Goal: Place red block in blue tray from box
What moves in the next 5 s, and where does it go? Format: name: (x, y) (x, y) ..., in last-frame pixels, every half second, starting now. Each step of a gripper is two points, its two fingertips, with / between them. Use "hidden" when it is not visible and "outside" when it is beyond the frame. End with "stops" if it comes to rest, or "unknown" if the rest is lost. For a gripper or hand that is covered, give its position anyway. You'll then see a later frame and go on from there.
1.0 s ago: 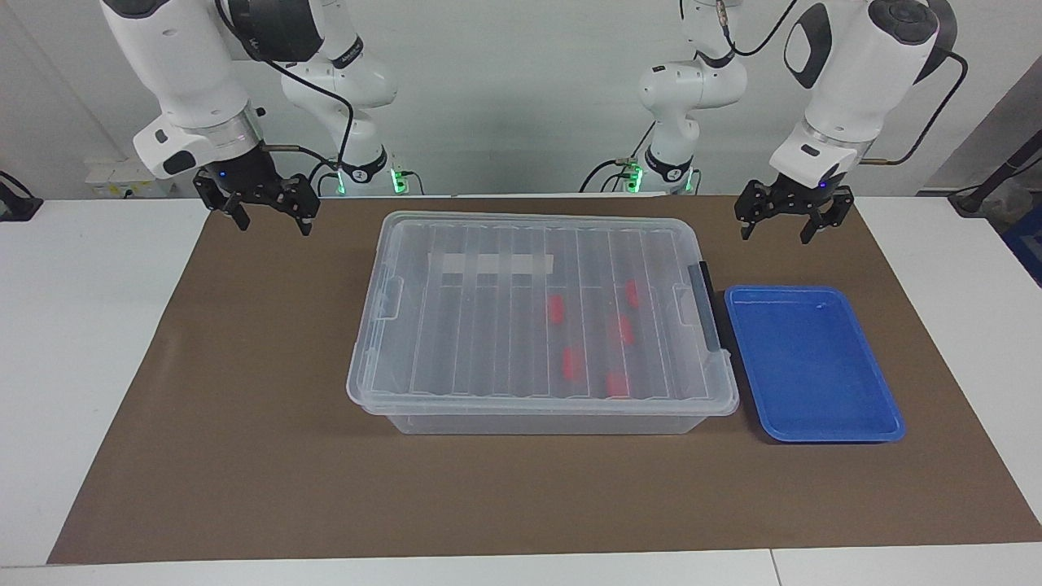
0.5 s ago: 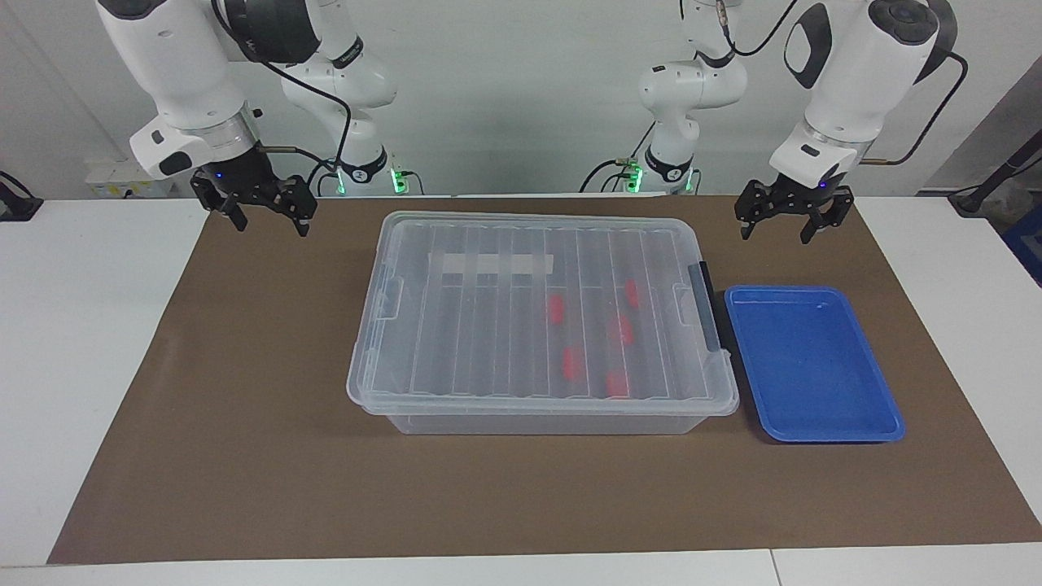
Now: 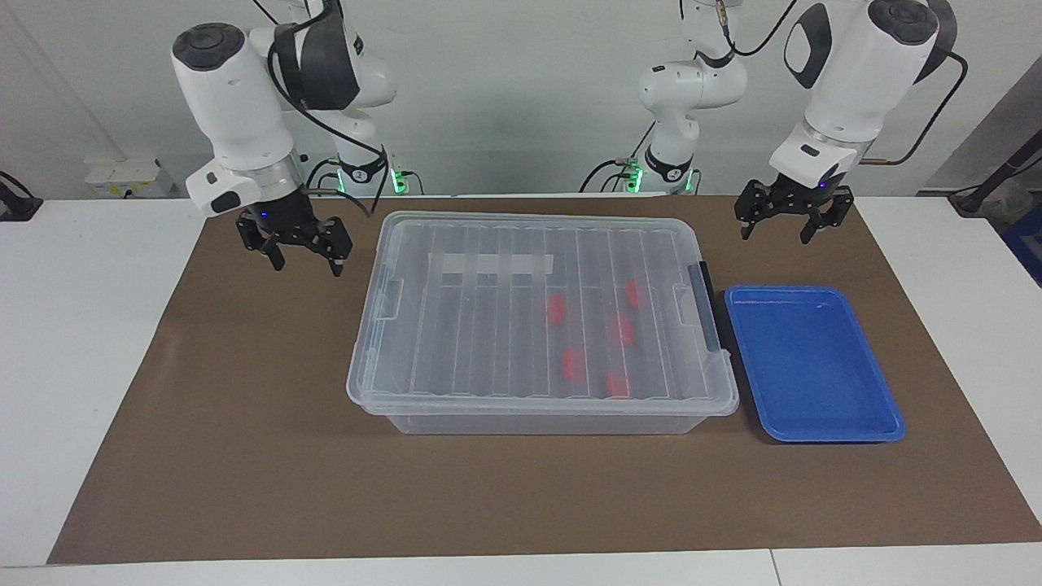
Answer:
clear plastic lid: (541, 308) (541, 308) (541, 308) (494, 308) (458, 307) (423, 306) (405, 305) stops
red block: (620, 330) (620, 330) (620, 330) (620, 330) (620, 330) (620, 330) (620, 330) (620, 330) (621, 331) (626, 332) (645, 317)
robot's left gripper: (749, 235)/(804, 237) (749, 235)/(804, 237) (749, 235)/(804, 237) (750, 235)/(804, 237) (716, 259)/(759, 244) (702, 259)/(733, 235) (659, 291)/(683, 262) (630, 315)/(659, 291) (609, 336)/(641, 317) (613, 339)/(630, 331) (640, 312)/(652, 303)
robot's right gripper: (282, 267)/(337, 273) (341, 287)/(391, 291) (333, 288)/(382, 292) (287, 292)/(336, 295) (253, 293)/(303, 294) (217, 293)/(268, 293) (198, 291)/(249, 291) (189, 287)/(243, 287) (195, 245)/(253, 251) (198, 222)/(259, 231) (205, 216)/(265, 225)

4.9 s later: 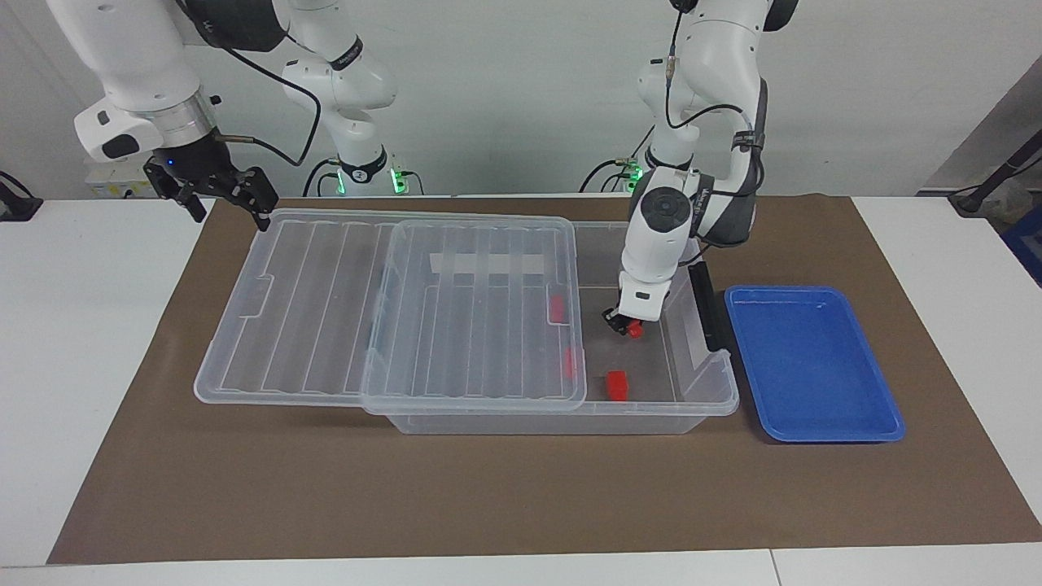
clear plastic lid: (399, 304) (399, 304) (399, 304) (399, 304) (405, 304) (428, 305) (486, 307) (529, 308) (544, 310) stops
red block: (633, 326) (688, 283) (783, 246) (815, 271) (813, 312) (820, 333) (798, 349) (785, 353) stops
robot's left gripper: (630, 321)/(642, 313) (690, 290)/(697, 279) (782, 249)/(792, 241) (805, 276)/(821, 272) (803, 309)/(821, 307) (812, 341)/(828, 340) (786, 353)/(802, 352) (777, 354)/(792, 353) (776, 353)/(795, 352) (778, 313)/(826, 312) (778, 224)/(833, 223)
robot's right gripper: (205, 216)/(264, 225) (210, 229)/(257, 236) (209, 271)/(210, 271) (205, 292)/(205, 292) (226, 296)/(227, 296) (267, 299)/(268, 299) (324, 297)/(325, 297) (358, 293)/(358, 293) (370, 292)/(371, 292) (340, 290)/(352, 291) (257, 254)/(307, 263)

